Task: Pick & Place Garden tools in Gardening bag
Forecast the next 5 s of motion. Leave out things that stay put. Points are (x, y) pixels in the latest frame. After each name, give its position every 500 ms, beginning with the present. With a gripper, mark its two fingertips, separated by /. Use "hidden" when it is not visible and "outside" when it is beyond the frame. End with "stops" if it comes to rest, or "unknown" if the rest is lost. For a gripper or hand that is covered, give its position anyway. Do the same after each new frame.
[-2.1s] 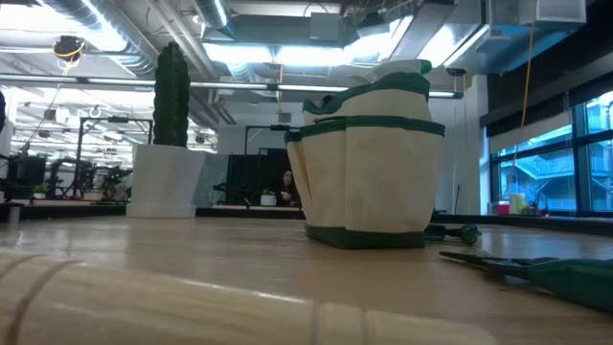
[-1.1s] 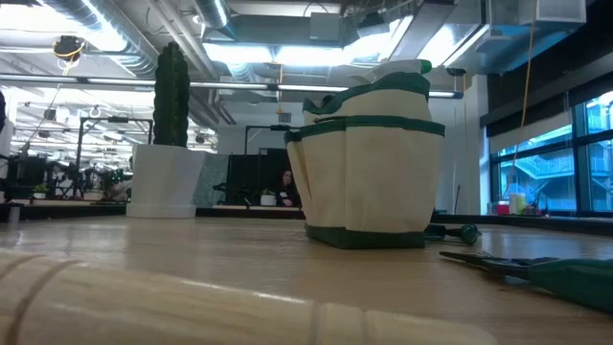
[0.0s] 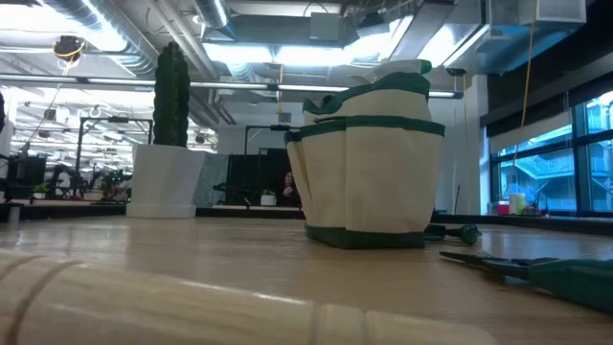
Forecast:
wooden-handled metal trowel: hidden hidden hidden hidden (298, 12) (324, 39) (323, 48) (322, 59) (327, 74) (336, 83) (338, 93)
robot's left gripper: outside outside outside outside outside outside outside outside (359, 4)/outside (357, 18)/(349, 10) (361, 13)/(353, 5)

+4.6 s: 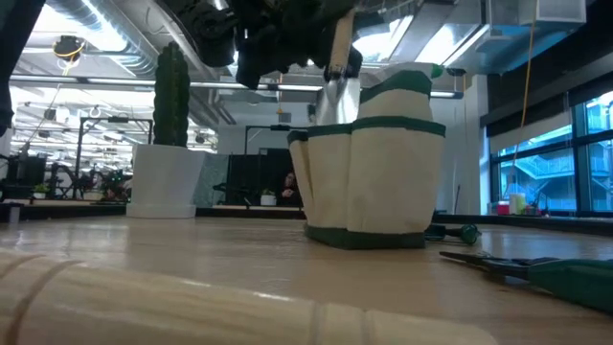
cream and green canvas gardening bag: (369, 168) (369, 169) (369, 170) (371, 172) (381, 172) (397, 170) (403, 173) (408, 177) (397, 179) (382, 182) (369, 185)
wooden-handled metal trowel: (338, 84) (337, 96) (337, 107) (337, 118) (352, 116) (371, 107) (368, 115) (385, 127) (382, 135) (373, 142) (368, 150)
green-handled pruning shears: (444, 233) (445, 233) (446, 233) (447, 233) (452, 233) (461, 233) (467, 232) (478, 230) (485, 230) (492, 229) (494, 229)
robot's left gripper: (358, 7)/outside (364, 24)/(355, 16) (362, 46)/(352, 39) (349, 58)/(339, 52) (369, 46)/(359, 40) (381, 50)/(372, 46) (373, 44)/(363, 41) (384, 59)/(375, 58) (390, 74)/(384, 73) (381, 92)/(375, 90) (389, 110)/(387, 108)

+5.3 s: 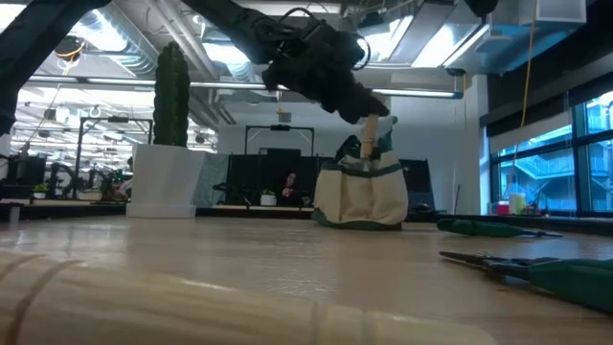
wooden-handled metal trowel: (367, 155) (369, 140) (364, 139) (358, 142) (354, 142) stops
robot's left gripper: (388, 108)/(385, 105) (386, 82)/(382, 79) (387, 77)/(383, 73) (390, 99)/(384, 90) (391, 63)/(382, 48) outside outside outside outside outside outside
robot's right gripper: outside outside outside outside outside outside outside (577, 31)/(593, 64) (558, 99)/(555, 137) outside/(464, 35) (511, 112)/(518, 139)

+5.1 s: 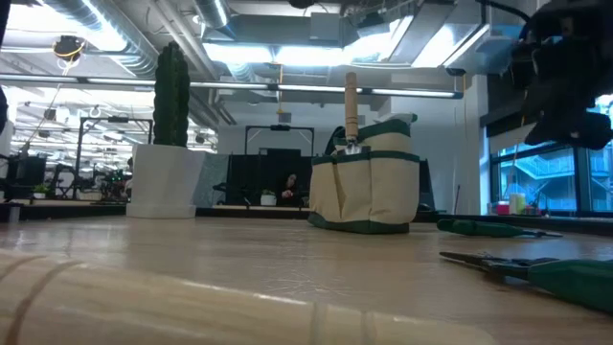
green-handled pruning shears: (494, 229) (494, 229) (494, 229) (494, 229) (494, 229) (498, 229) (502, 229) (517, 200) hidden hidden hidden
robot's right gripper: (522, 117)/(528, 144) (541, 142)/(521, 154) (505, 190)/(508, 195) (490, 192)/(504, 201) (501, 194)/(493, 197) (522, 224)/(505, 223) (514, 246)/(503, 244) (532, 232)/(532, 233) outside outside outside

